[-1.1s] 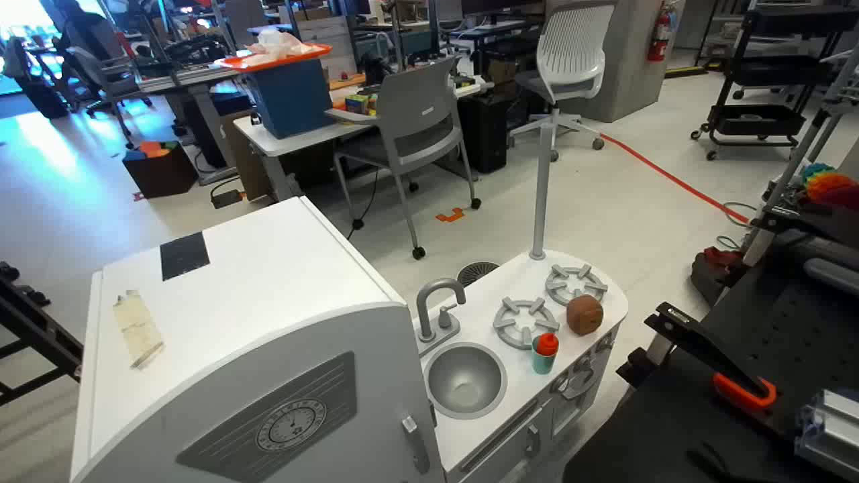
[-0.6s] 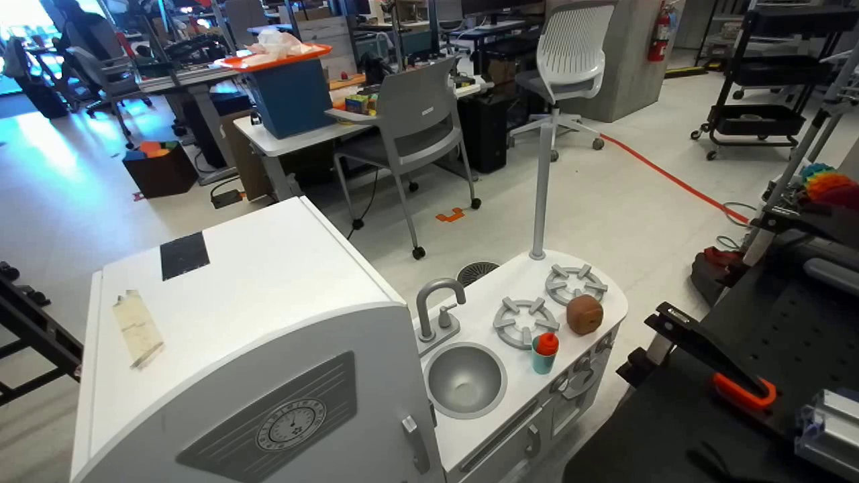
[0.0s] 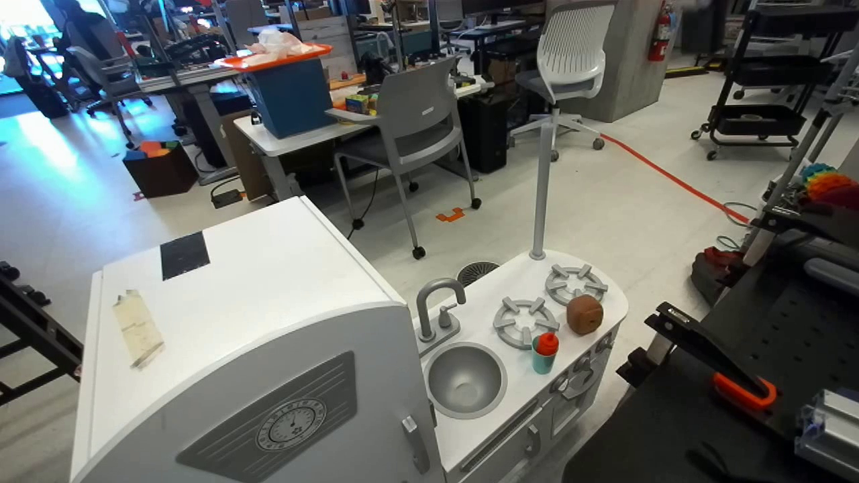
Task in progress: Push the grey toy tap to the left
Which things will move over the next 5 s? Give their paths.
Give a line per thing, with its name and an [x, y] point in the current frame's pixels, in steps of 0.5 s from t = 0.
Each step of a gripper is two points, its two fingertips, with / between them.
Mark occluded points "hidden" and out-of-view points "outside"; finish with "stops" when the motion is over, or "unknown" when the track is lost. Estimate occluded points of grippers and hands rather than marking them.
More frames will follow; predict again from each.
gripper: outside/[705, 46] [679, 150]/[603, 187] [573, 210]/[518, 229] [529, 250]/[481, 266] [516, 252]/[477, 276] [506, 269]/[477, 302] [484, 264]/[457, 297] [484, 271]/[460, 304] [480, 285]/[460, 320] [463, 278]/[442, 312] [443, 289]/[422, 325]

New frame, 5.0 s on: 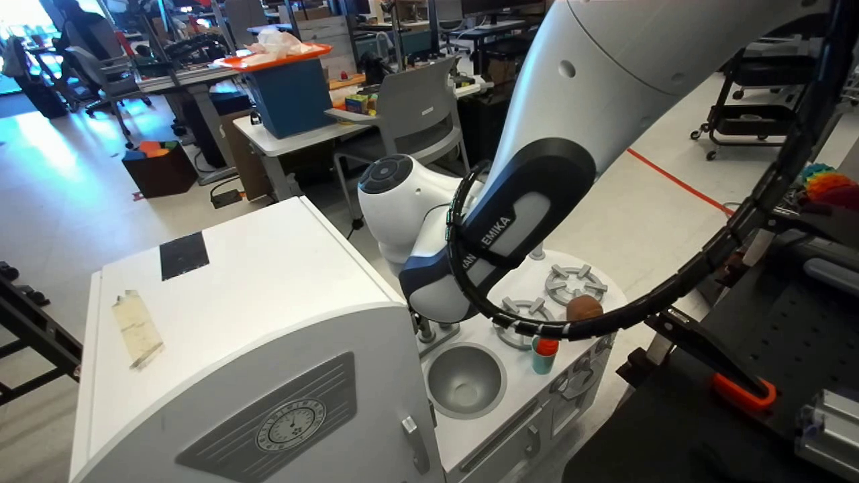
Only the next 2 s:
gripper: [443, 289]/[422, 325] [469, 311]/[447, 349] [469, 320]/[445, 358] [485, 326]/[458, 364] [501, 298]/[467, 335]

